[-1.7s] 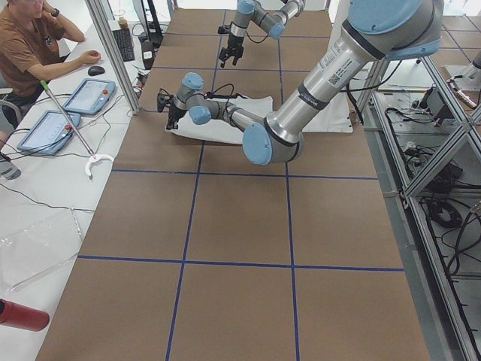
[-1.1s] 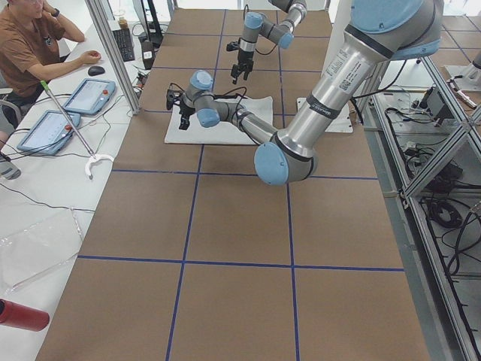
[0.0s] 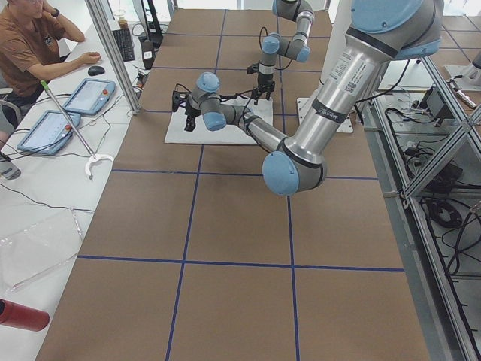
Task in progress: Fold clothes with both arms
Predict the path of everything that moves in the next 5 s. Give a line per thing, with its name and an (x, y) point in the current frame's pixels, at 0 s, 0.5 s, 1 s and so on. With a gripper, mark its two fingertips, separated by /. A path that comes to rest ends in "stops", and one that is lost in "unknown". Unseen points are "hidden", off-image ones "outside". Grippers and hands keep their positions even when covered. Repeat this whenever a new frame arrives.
white shirt with black trim: (221, 120) (221, 120) (221, 120) (221, 120) (221, 120) (222, 119) (222, 119) (222, 119) (225, 118) (229, 115) (231, 114)
robot's left gripper: (186, 130)/(187, 115) (187, 130)/(187, 116) (187, 130)/(187, 115) (187, 130)/(187, 115) (208, 129)/(205, 114) (256, 129)/(249, 116) (276, 140)/(268, 129) (278, 144)/(270, 135) (274, 134)/(274, 133) (283, 116)/(283, 115) (277, 104)/(277, 103)
robot's right gripper: (256, 105)/(267, 100) (258, 107)/(269, 102) (260, 107)/(268, 103) (263, 106)/(264, 106) (263, 101)/(264, 101) (263, 100)/(264, 99) (263, 100)/(264, 99) (263, 100)/(264, 99) (263, 99)/(264, 99) (274, 89)/(275, 89) (270, 77)/(271, 77)

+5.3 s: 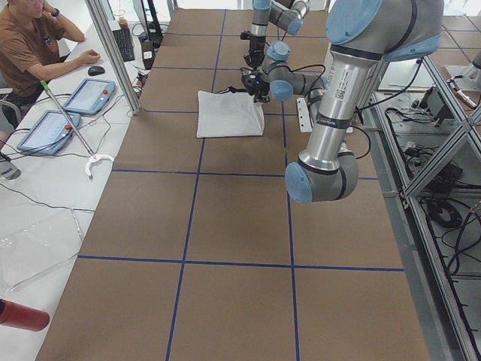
robot's left gripper: (254, 102)/(253, 101) (220, 113)/(220, 113) (194, 128)/(193, 125) (181, 134)/(180, 125) (177, 145)/(181, 136) (163, 178)/(174, 167) (150, 213)/(167, 196) (156, 227)/(174, 206) stops
robot's right gripper: (252, 76)/(253, 76) (230, 84)/(231, 83) (203, 89)/(210, 87) (184, 69)/(194, 66) (187, 53)/(193, 47) (199, 27)/(200, 20) (214, 14)/(216, 8) (218, 12)/(219, 6) (218, 11)/(220, 5) stops

